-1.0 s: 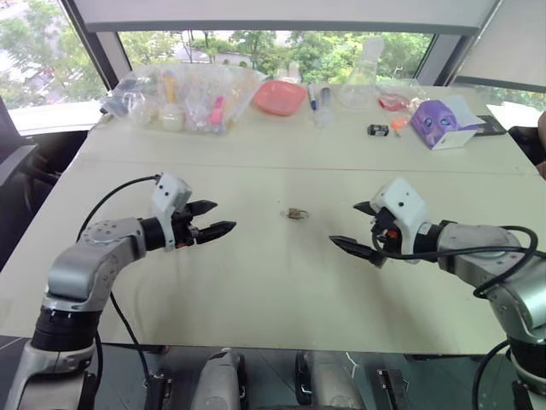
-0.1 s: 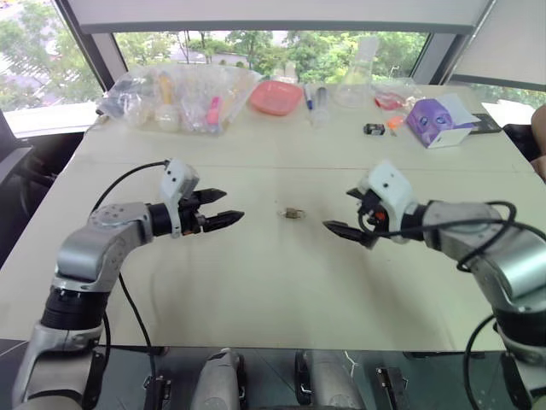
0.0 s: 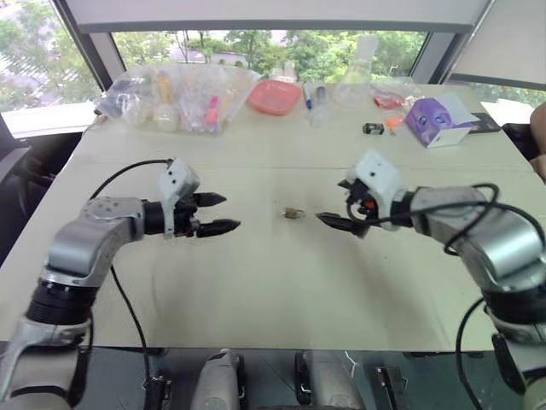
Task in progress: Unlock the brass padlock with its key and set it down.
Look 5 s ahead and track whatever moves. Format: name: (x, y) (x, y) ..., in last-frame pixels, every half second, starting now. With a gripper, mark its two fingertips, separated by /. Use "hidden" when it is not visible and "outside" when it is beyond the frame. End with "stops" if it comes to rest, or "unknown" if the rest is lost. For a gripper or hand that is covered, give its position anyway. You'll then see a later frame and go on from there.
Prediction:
brass padlock with key: (293, 213) (293, 214) (293, 214) (277, 171) (279, 169) (278, 169) (279, 168) (275, 148) stops
left gripper: (227, 199)/(241, 222) (221, 196)/(231, 223) (224, 205)/(238, 230) (250, 167)/(264, 181) (266, 165)/(269, 170) (267, 165)/(268, 168) (268, 164)/(269, 168) (256, 152)/(262, 164) (269, 140)/(272, 150) (270, 145)/(273, 151) (267, 143)/(270, 147)
right gripper: (337, 184)/(315, 214) (303, 201)/(290, 224) (289, 208)/(284, 218) (275, 166)/(273, 174) (274, 164)/(271, 174) (273, 164)/(270, 174) (274, 163)/(270, 173) (272, 142)/(267, 153) (268, 139)/(265, 151) (270, 142)/(265, 154) (288, 146)/(268, 184)

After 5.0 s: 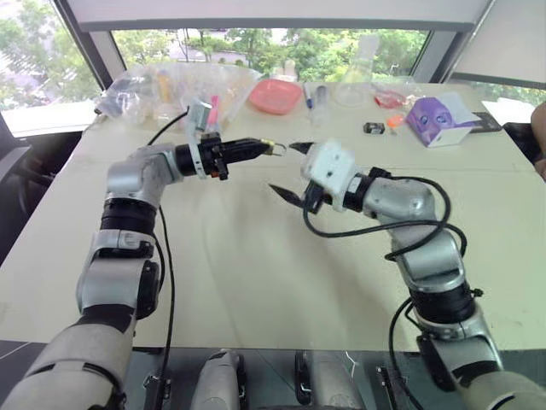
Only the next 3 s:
brass padlock with key: (271, 148) (276, 153) (274, 158) (272, 159) (273, 161) (281, 165) (292, 170)
left gripper: (267, 143)/(270, 147) (270, 148)/(273, 152) (270, 152)/(272, 156) (268, 153)/(270, 157) (270, 154)/(272, 158) (277, 157)/(279, 161) (287, 162)/(289, 166)
right gripper: (288, 146)/(268, 184) (322, 110)/(288, 141) (315, 117)/(284, 150) (326, 116)/(294, 147) (316, 130)/(286, 161) (322, 163)/(298, 194) (342, 199)/(322, 231)

